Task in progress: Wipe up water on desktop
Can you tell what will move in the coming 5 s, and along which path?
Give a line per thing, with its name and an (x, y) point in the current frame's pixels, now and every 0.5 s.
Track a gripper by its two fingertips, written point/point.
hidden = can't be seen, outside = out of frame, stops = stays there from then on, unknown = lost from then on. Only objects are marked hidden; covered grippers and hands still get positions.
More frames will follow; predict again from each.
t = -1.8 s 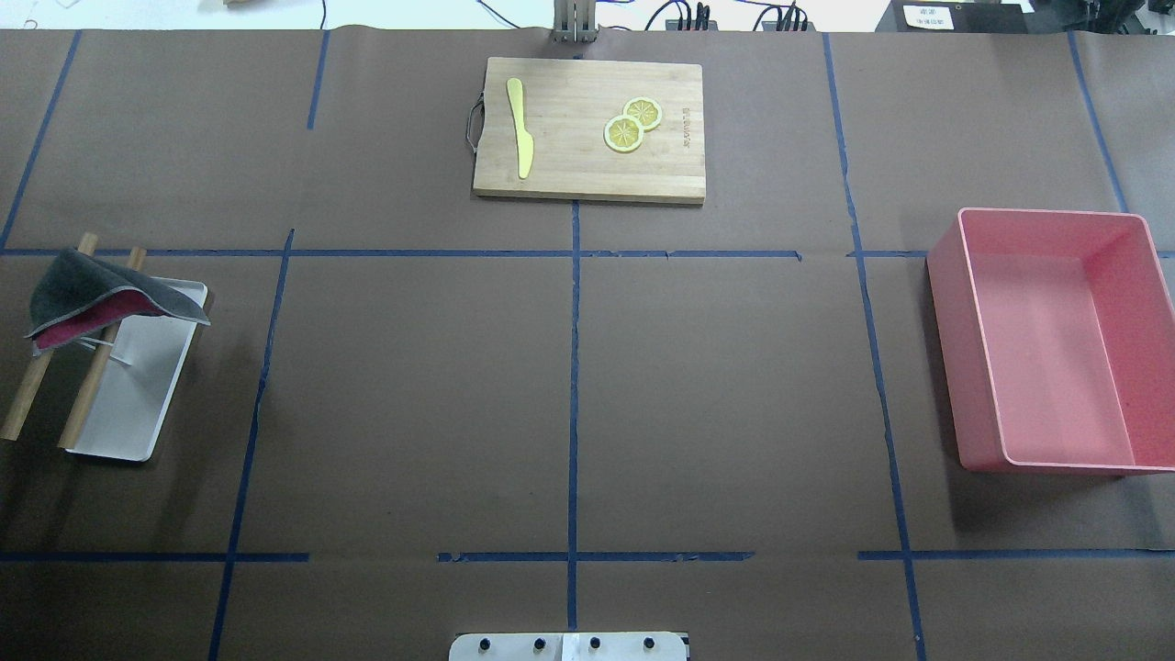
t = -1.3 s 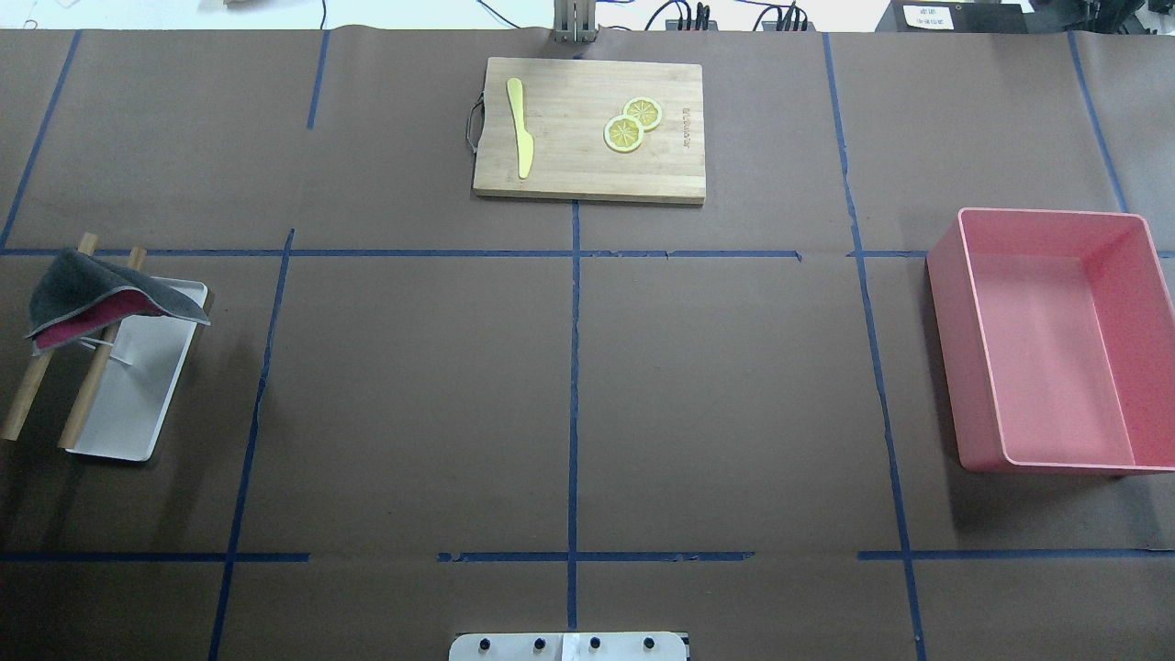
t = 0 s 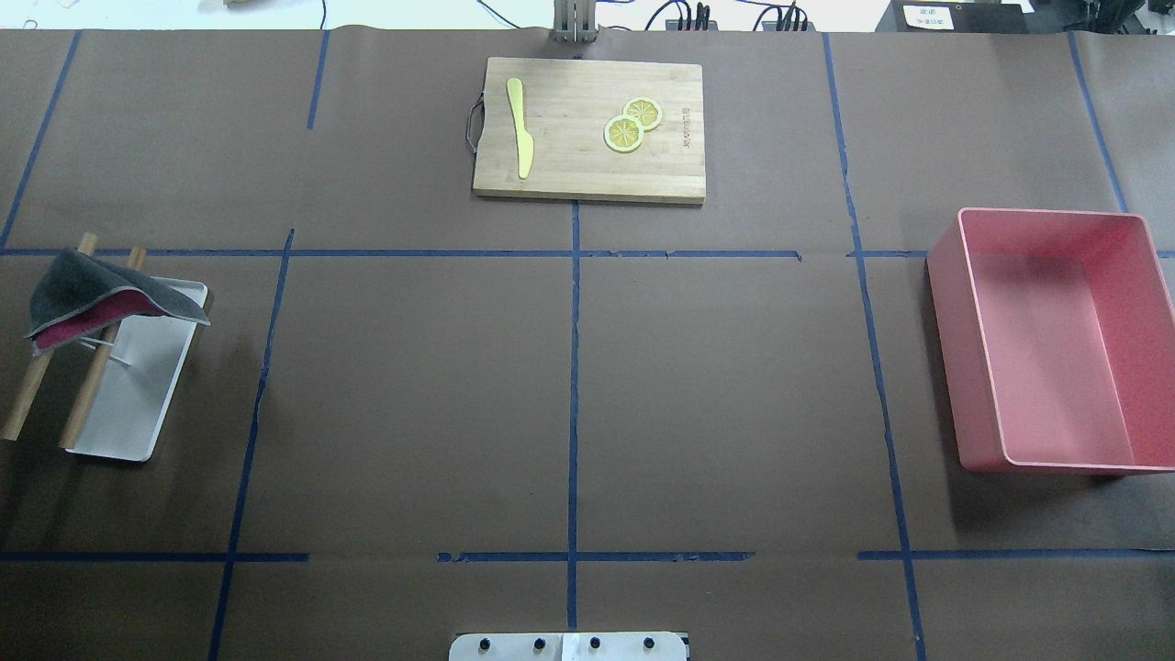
grey and pink cloth: (99, 299) (99, 299) (99, 299) (99, 299) (98, 298) (97, 298) (95, 280) (183, 218) (292, 232) (393, 275) (469, 308)
robot's left gripper: outside outside/(29, 268) outside/(71, 290) (21, 294)/(83, 296) (54, 296)/(62, 296) (54, 293)/(58, 294) (59, 273)/(63, 272) (142, 216)/(145, 214) (286, 231)/(289, 228) (376, 271)/(379, 268) (436, 308)/(440, 306)
robot's right gripper: outside outside outside outside outside outside outside (1089, 258)/(1129, 214) (971, 236)/(1000, 181) (795, 252)/(816, 193) (683, 288)/(705, 224)

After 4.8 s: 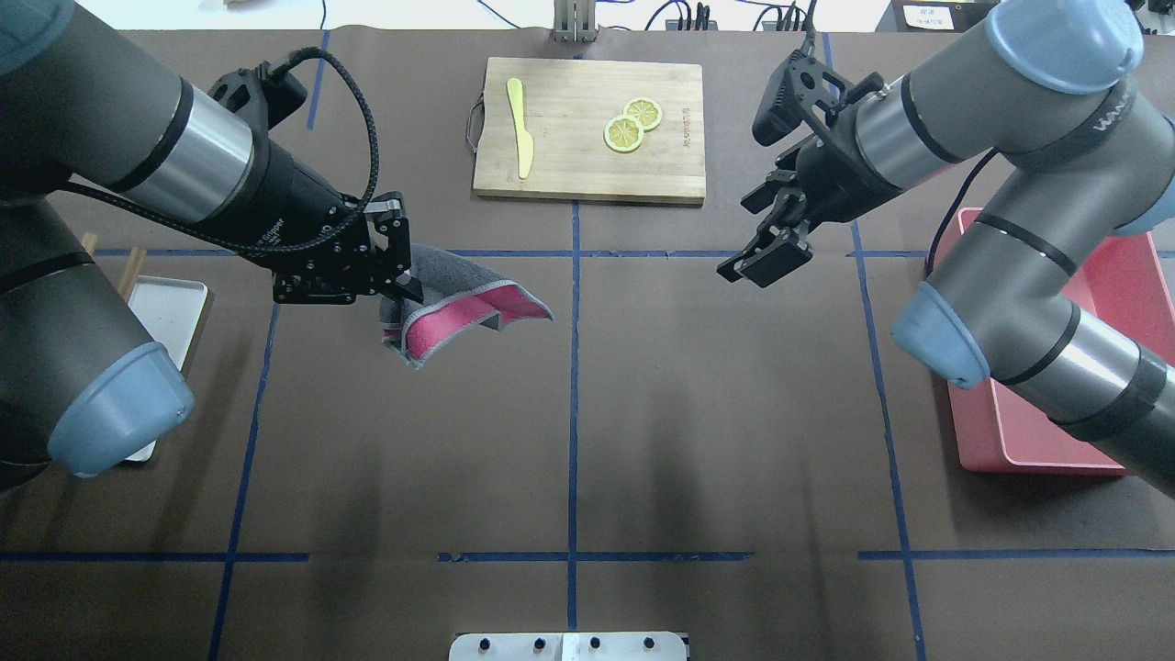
grey and pink cloth: (452, 303) (490, 314) (498, 313) (526, 327) (532, 327) (532, 325) (535, 342) (600, 333) (660, 300) (710, 294) (749, 302)
robot's left gripper: (414, 299)/(418, 296) (453, 308)/(456, 306) (473, 312)/(477, 310) (495, 323)/(499, 321) (502, 322)/(506, 320) (501, 321)/(505, 319) (490, 326)/(515, 312) (424, 330)/(502, 293) (310, 279)/(390, 272) (65, 220)/(142, 241) outside
robot's right gripper: (724, 272)/(745, 210) (638, 317)/(663, 251) (574, 363)/(603, 290) (566, 367)/(595, 296) (569, 348)/(579, 322) (575, 336)/(575, 334) (578, 332)/(579, 331) (608, 313)/(609, 311) (676, 280)/(677, 279) (737, 272)/(738, 272) (793, 288)/(794, 288)

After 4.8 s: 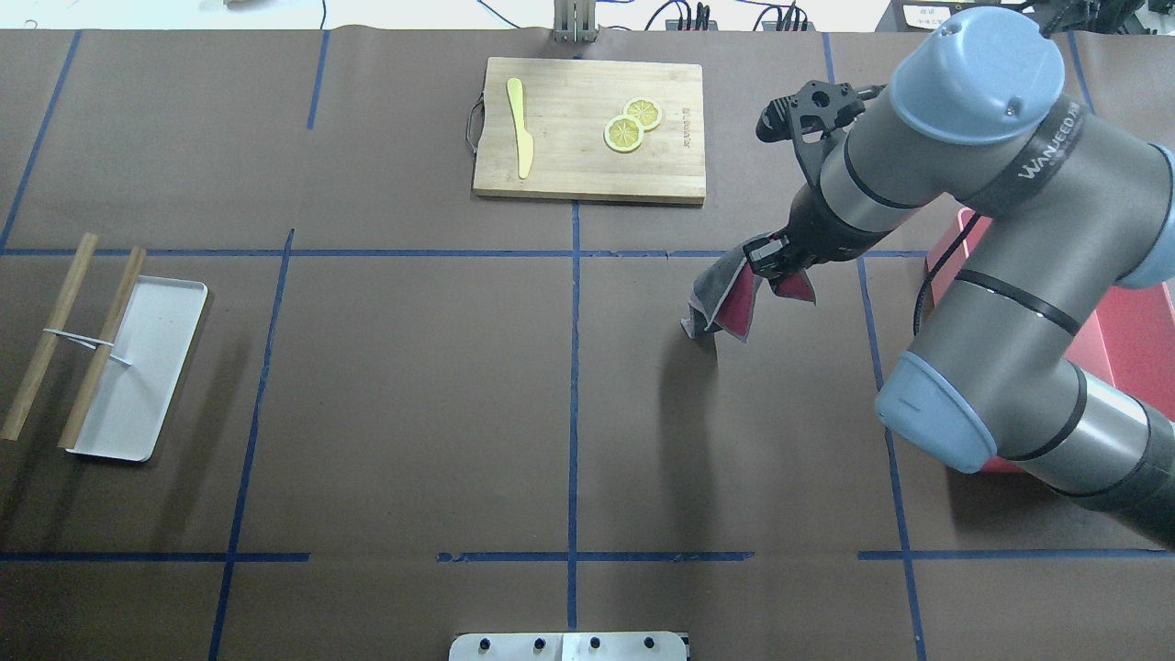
grey and pink cloth: (738, 294) (766, 315) (766, 342) (786, 348) (746, 367) (683, 372) (627, 375) (717, 376) (688, 367) (599, 349) (619, 315)
robot's right gripper: (769, 275)/(770, 274) (809, 314)/(810, 313) (823, 364)/(825, 364) (864, 388)/(866, 388) (693, 396)/(695, 395) (528, 403)/(529, 403) (644, 411)/(645, 411) (836, 407)/(837, 406) (765, 386)/(766, 386) (573, 374)/(574, 374) (598, 343)/(599, 343)

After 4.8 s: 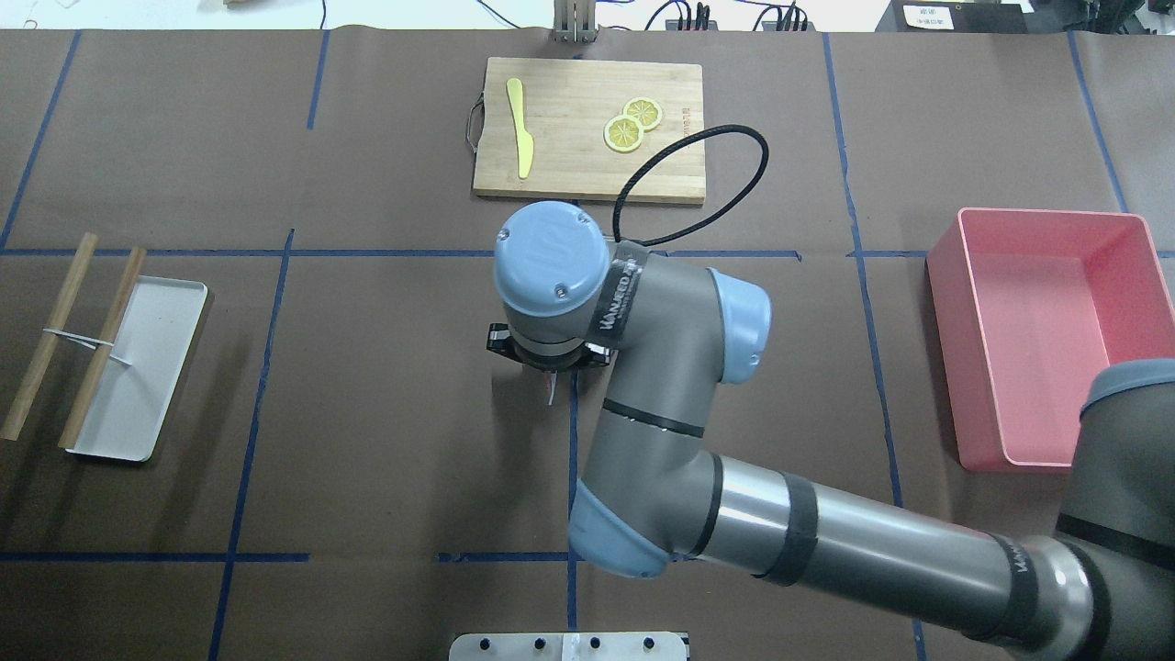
grey and pink cloth: (556, 340) (708, 280) (861, 221) (951, 207) (1091, 260) (1082, 295) (1025, 323) (1013, 329) stops
robot's right gripper: (548, 365)/(550, 365) (707, 288)/(708, 288) (907, 210)/(909, 210) (1119, 212)/(1121, 211) outside outside outside outside outside stops

